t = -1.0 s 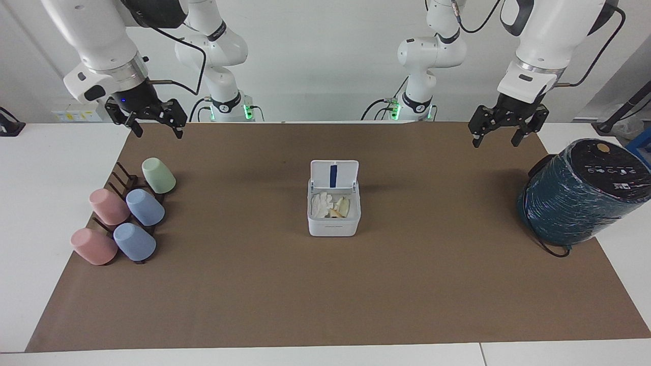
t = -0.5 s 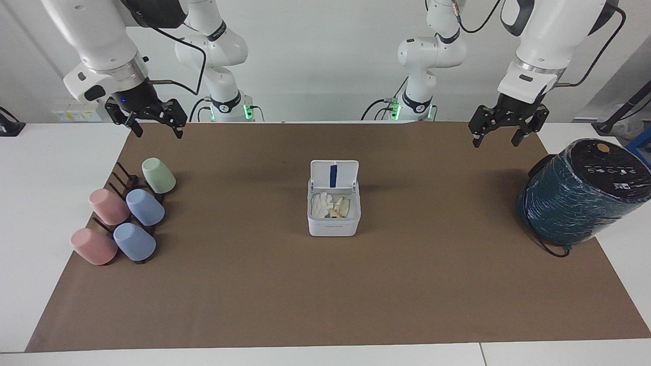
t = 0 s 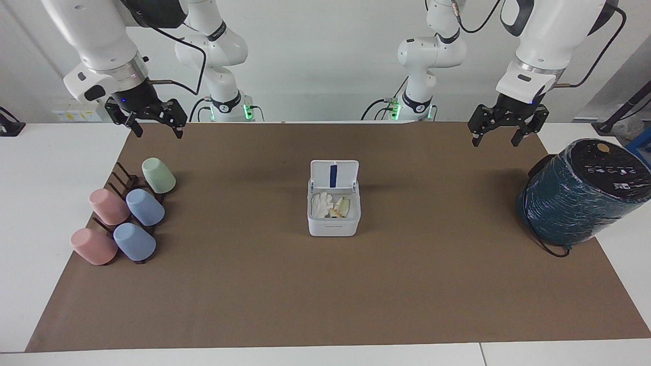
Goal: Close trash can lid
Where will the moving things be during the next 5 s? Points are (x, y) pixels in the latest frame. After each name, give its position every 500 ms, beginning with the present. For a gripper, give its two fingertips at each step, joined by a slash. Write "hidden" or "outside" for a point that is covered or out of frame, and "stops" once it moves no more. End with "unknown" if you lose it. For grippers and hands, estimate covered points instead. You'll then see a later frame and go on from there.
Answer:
white trash can lid: (335, 174) (335, 174) (335, 174) (335, 174) (335, 175) (334, 182) (334, 190) (334, 196) stops
robot's left gripper: (480, 143)/(517, 142) (446, 146)/(475, 144) (417, 149)/(418, 148) (374, 146)/(374, 146) (346, 153)/(346, 153) (343, 178)/(343, 178) (348, 199)/(348, 199) (343, 210)/(343, 210) (342, 213)/(342, 213) (339, 213)/(344, 211) (379, 199)/(402, 188)

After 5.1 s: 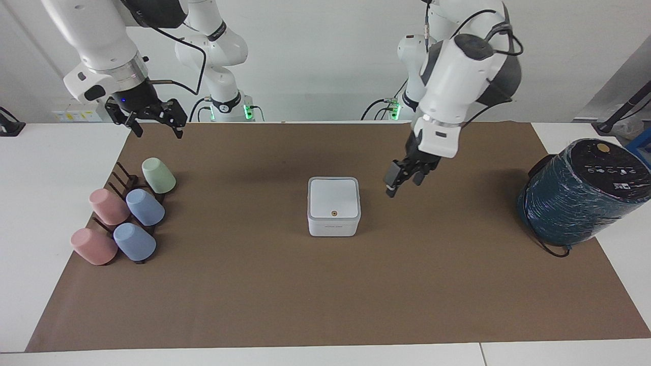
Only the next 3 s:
robot's left gripper: (394, 195)/(418, 184) (499, 148)/(530, 143) (503, 143)/(540, 142) (492, 146)/(529, 146) stops

